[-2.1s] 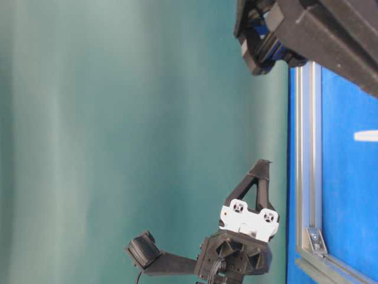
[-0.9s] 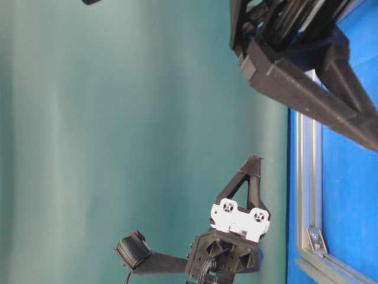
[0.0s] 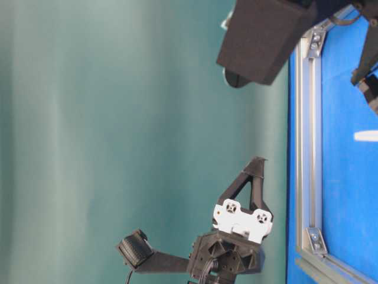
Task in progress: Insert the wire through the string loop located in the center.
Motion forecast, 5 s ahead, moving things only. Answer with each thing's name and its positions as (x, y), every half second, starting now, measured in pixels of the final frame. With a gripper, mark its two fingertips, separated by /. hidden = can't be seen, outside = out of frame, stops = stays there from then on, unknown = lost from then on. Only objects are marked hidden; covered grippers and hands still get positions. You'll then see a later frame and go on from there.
left gripper: (260, 158)/(258, 157) (263, 159)/(260, 158) (263, 159)/(261, 159) (265, 162)/(263, 161) (267, 165)/(265, 164) (269, 166)/(266, 165) (269, 166)/(266, 165) (269, 167)/(267, 166) (270, 168)/(267, 167) stops

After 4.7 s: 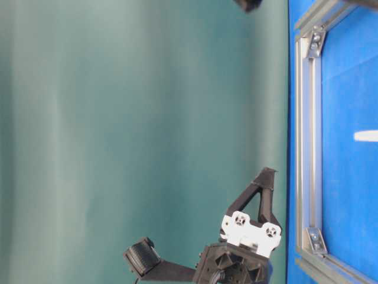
black USB cable: hidden hidden hidden (348, 82) (348, 82) (348, 82) (348, 82) (352, 87) (365, 112) (372, 149) (372, 173)
white string loop: (366, 136) (366, 136) (366, 136) (366, 136) (366, 136) (366, 136) (366, 136) (366, 136) (366, 135) (366, 139) (367, 145)
right gripper: outside outside outside (350, 37)/(343, 41) (350, 37)/(343, 41) (350, 37)/(343, 41) (350, 37)/(343, 41) (354, 41)/(347, 46) (368, 69)/(360, 73) (377, 111)/(371, 115) (377, 136)/(371, 142)

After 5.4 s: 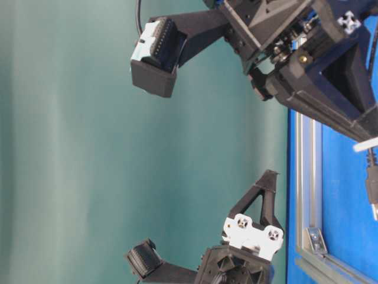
black USB cable: (372, 173) (372, 173) (372, 173) (372, 173) (372, 173) (373, 161) stops
left gripper: (273, 172)/(271, 171) (300, 177)/(296, 175) (327, 182)/(320, 179) (349, 187)/(336, 181) (362, 192)/(338, 182) (377, 177)/(375, 170) (377, 180)/(374, 176) (377, 180)/(374, 176) (377, 182)/(375, 178) (377, 184)/(375, 181) (377, 185)/(376, 183)

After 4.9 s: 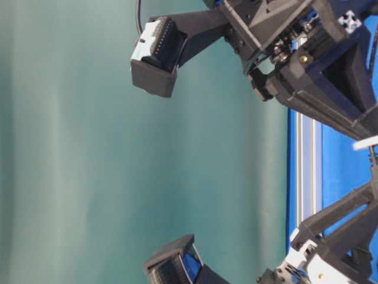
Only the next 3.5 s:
black USB cable: (374, 163) (374, 163) (374, 162) (373, 163) (372, 213) (374, 258) (370, 253) hidden
left gripper: (377, 186)/(376, 183) (377, 183)/(377, 182) (377, 183)/(377, 182) (377, 196)/(376, 194) (377, 230)/(374, 228) outside outside outside
right gripper: (377, 136)/(371, 141) (377, 135)/(372, 141) (377, 130)/(369, 141) (377, 120)/(356, 142) (377, 125)/(342, 143) stops

